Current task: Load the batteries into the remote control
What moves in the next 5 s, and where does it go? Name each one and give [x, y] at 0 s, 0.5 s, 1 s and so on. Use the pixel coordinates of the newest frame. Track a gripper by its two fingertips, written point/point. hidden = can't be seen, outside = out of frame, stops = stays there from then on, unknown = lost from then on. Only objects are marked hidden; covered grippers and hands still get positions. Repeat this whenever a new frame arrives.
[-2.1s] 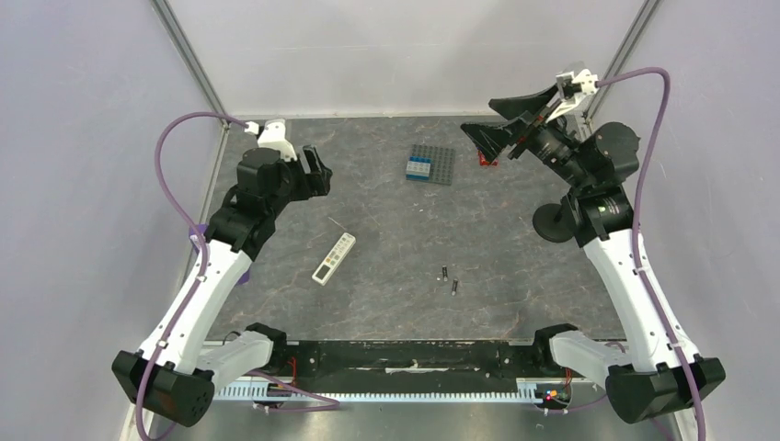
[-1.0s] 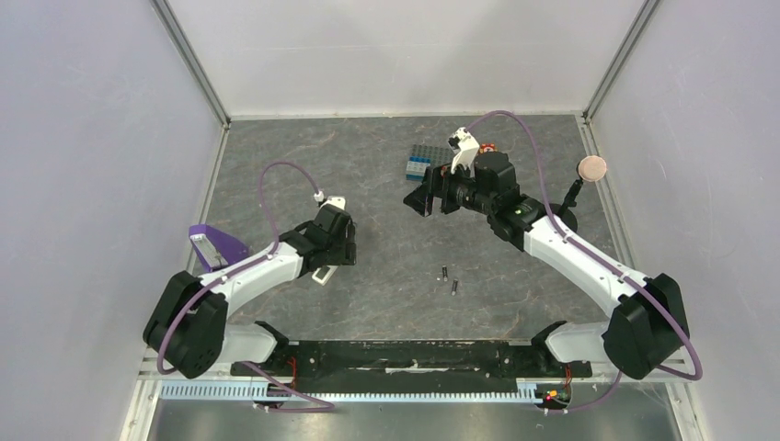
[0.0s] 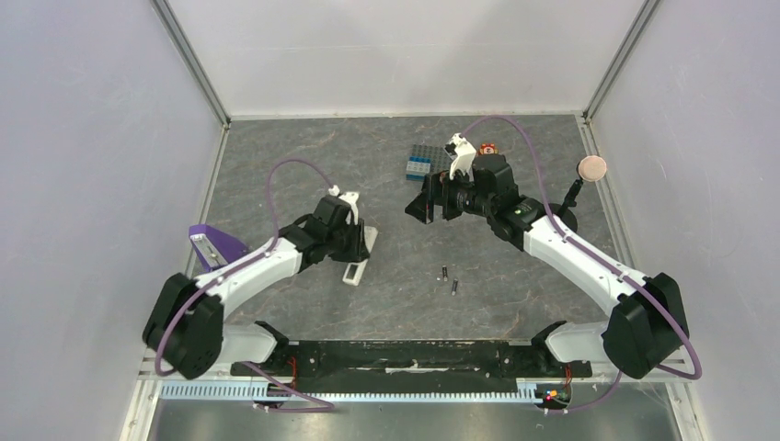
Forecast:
white remote control: [361, 256] [385, 245] [395, 241] [392, 237] [390, 221] [388, 205] [389, 199] [390, 200] [385, 203] [382, 210] [379, 212]
white battery cover: hidden hidden hidden [403, 220] [403, 209] [404, 197] [406, 194] [407, 196] [405, 201] [402, 210] [400, 213]
robot's left gripper: [358, 253]/[367, 254] [397, 229]/[403, 233] [400, 233]/[403, 240] [399, 234]/[402, 241] [375, 211]/[389, 234] [378, 203]/[392, 223] [383, 197]/[388, 203] [386, 186]/[390, 190] [376, 203]/[379, 204] [382, 212]/[384, 213] [382, 215]/[384, 214]
robot's right gripper: [406, 209]/[431, 201] [397, 218]/[411, 198] [400, 229]/[403, 206] [400, 219]/[400, 211] [397, 191]/[403, 193] [399, 185]/[402, 194] [395, 181]/[396, 191] [403, 194]/[410, 208] [410, 207]/[415, 198] [396, 208]/[398, 198] [392, 209]/[392, 205]

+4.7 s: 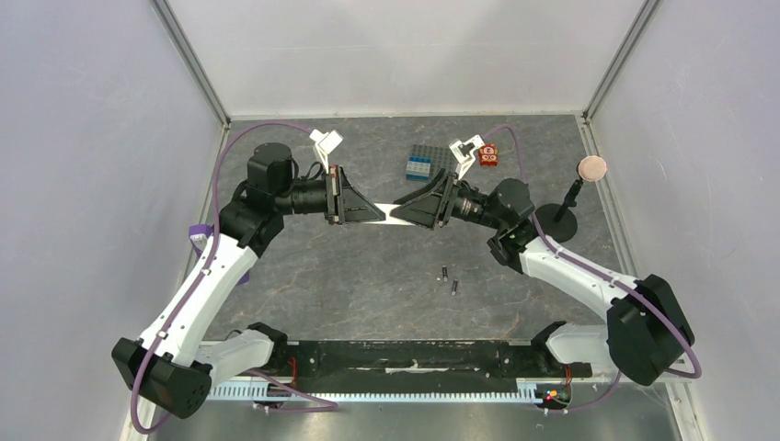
white remote control: [381, 213] [378, 211] [374, 210] [369, 211] [361, 214] [353, 221] [350, 231] [356, 237] [356, 238] [348, 222] [349, 193]
white battery cover: [401, 214] [399, 213] [399, 211] [398, 212] [399, 221] [400, 249] [402, 285] [402, 294] stops
robot's left gripper: [383, 215]/[385, 215] [383, 212]/[385, 211] [379, 212]/[380, 211] [371, 212]/[374, 212] [366, 216]/[370, 215] [352, 227]/[357, 226] [349, 231]/[354, 231] [359, 235]/[361, 239] [357, 240]/[359, 245] [353, 220]/[361, 241] [350, 177]/[358, 186]
robot's right gripper: [392, 210]/[394, 203] [393, 207]/[393, 204] [393, 208]/[393, 203] [387, 206]/[392, 204] [386, 212]/[391, 213] [387, 221]/[393, 224] [385, 226]/[400, 223] [381, 247]/[384, 221] [374, 258]/[371, 244] [366, 248]/[365, 242] [360, 216]/[357, 214]

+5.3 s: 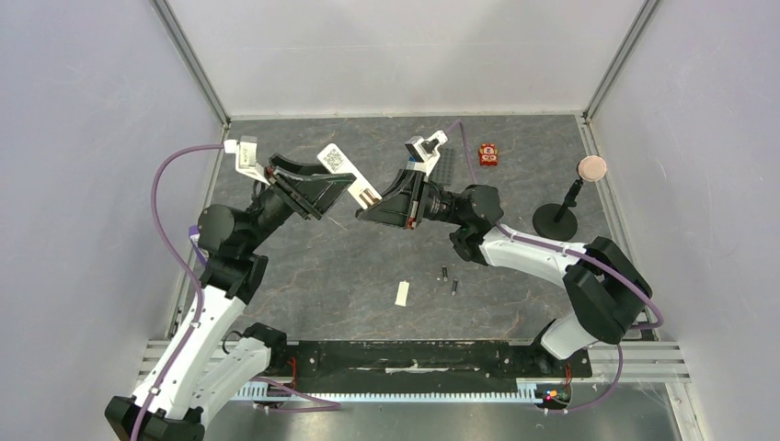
white remote control: [350, 177] [345, 180] [328, 199] [335, 207] [338, 210] [338, 210] [345, 216] [358, 220] [367, 220] stops
small black battery: [445, 273] [445, 273] [445, 273] [445, 273] [445, 273] hidden hidden [393, 249] [384, 243] stops
robot's left gripper: [347, 164]/[354, 173] [354, 169]/[356, 170] [330, 186]/[335, 186] [340, 196]/[345, 197] [341, 198]/[346, 199] [341, 198]/[346, 199] [351, 204]/[355, 205] [364, 205]/[367, 206] [373, 211]/[376, 209] stops
robot's right gripper: [359, 215]/[356, 213] [354, 216]/[351, 212] [390, 224]/[404, 221] [437, 263]/[450, 262] [444, 271]/[455, 269] [440, 270]/[442, 269] [402, 251]/[403, 250] [392, 246]/[393, 245] [384, 243]/[385, 242] [380, 240]/[382, 239] [376, 241]/[381, 239]

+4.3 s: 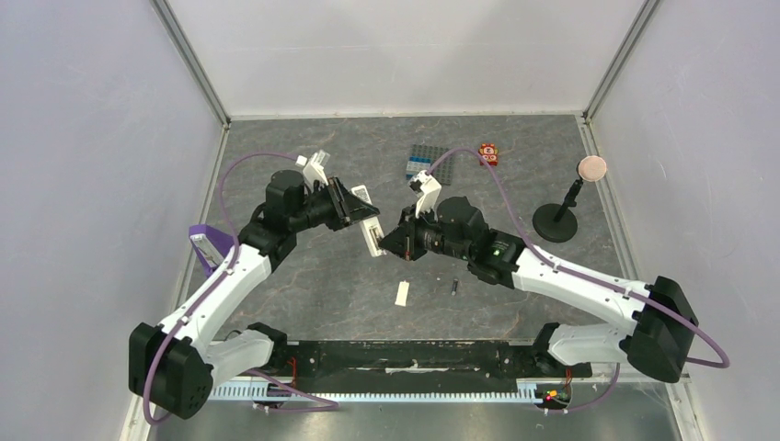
white remote control: [368, 220] [368, 221] [368, 222] [368, 223] [369, 224] [371, 226] [373, 227] [377, 215] [378, 208] stops
small black battery: [379, 241] [379, 242] [379, 243] [379, 244] [379, 244] [381, 244] [383, 244] [389, 230] [391, 221] stops
robot's left gripper: [374, 212]/[377, 210] [375, 215]/[378, 213] [375, 216]/[378, 214] [374, 216]/[377, 214] [374, 217]/[377, 214] [375, 219]/[378, 217] [377, 220]/[380, 217] [383, 206]/[384, 202] [384, 198]/[385, 194] stops
robot's right gripper: [381, 241]/[382, 240] [378, 240]/[381, 239] [377, 240]/[382, 239] [380, 239]/[383, 238] [379, 237]/[382, 236] [379, 234]/[388, 232] [380, 224]/[398, 221] [395, 241]/[414, 237] [400, 226]/[413, 226] [397, 223]/[407, 227] [390, 225]/[400, 229]

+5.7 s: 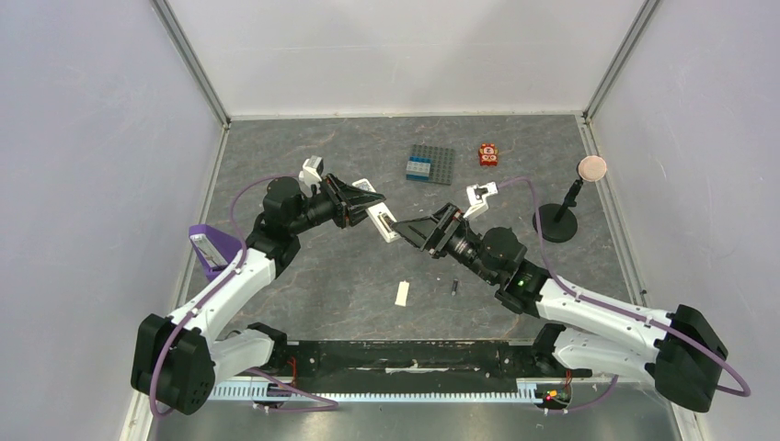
white remote control: [377, 211] [377, 211] [377, 212] [377, 214] [377, 216] [377, 222] [372, 224] [362, 225] [356, 228] stops
small black battery: [389, 224] [390, 225] [388, 227] [387, 229] [386, 232] [384, 239] [378, 243] [368, 243] [363, 246] stops
robot's left gripper: [383, 201]/[384, 197] [383, 201]/[384, 197] [384, 204]/[384, 200] [384, 205]/[385, 201] [385, 207]/[386, 204] [386, 213]/[387, 211] [383, 218]/[385, 216] [369, 214]/[371, 216] [366, 217]/[369, 221] [362, 215]/[365, 219] [360, 217]/[363, 220]
robot's right gripper: [393, 223]/[404, 227] [397, 224]/[407, 228] [392, 226]/[402, 230] [389, 227]/[398, 231] [384, 228]/[392, 232] [379, 232]/[386, 236] [382, 229]/[394, 231] [410, 225]/[433, 224] [438, 259]/[464, 258] [449, 274]/[469, 274] [458, 269]/[480, 265]

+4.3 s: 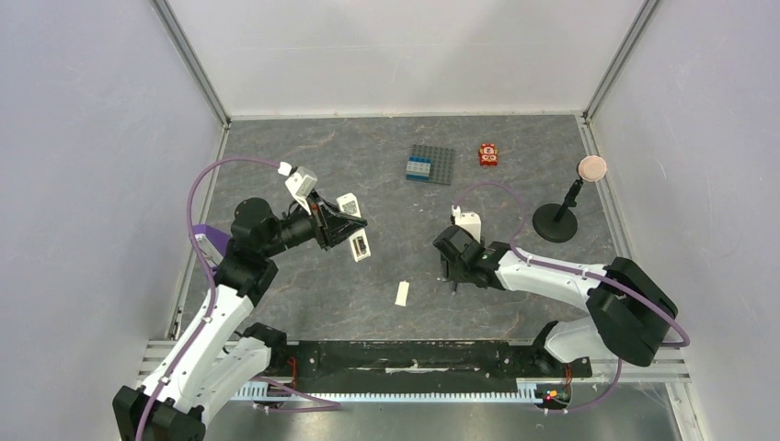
white remote control: [353, 227] [352, 228] [351, 229] [351, 229] [351, 230] [350, 231] [355, 229] [364, 221] [370, 213] stops
small black battery: [361, 245] [360, 246] [359, 247] [358, 247] [358, 248] [357, 249] [363, 248] [374, 238] [382, 230] stops
small black battery: [455, 286] hidden hidden hidden hidden [448, 290] hidden [394, 216] [386, 218] [379, 225] [378, 229]
robot's left gripper: [363, 216]/[365, 219] [360, 217]/[364, 220] [360, 218]/[363, 221] [359, 218]/[363, 221] [359, 218]/[362, 221] [358, 220]/[361, 223] [361, 219]/[364, 222] [371, 208]/[373, 209] [376, 200]/[377, 199] stops
robot's right gripper: [447, 271]/[467, 270] [453, 272]/[474, 270] [465, 273]/[486, 265] [454, 292]/[473, 280] [444, 285]/[463, 275] [441, 282]/[448, 277] [442, 278]/[444, 276] [408, 219]/[410, 218] [384, 201]/[386, 200] [372, 215]/[374, 213] [375, 212]/[377, 210]

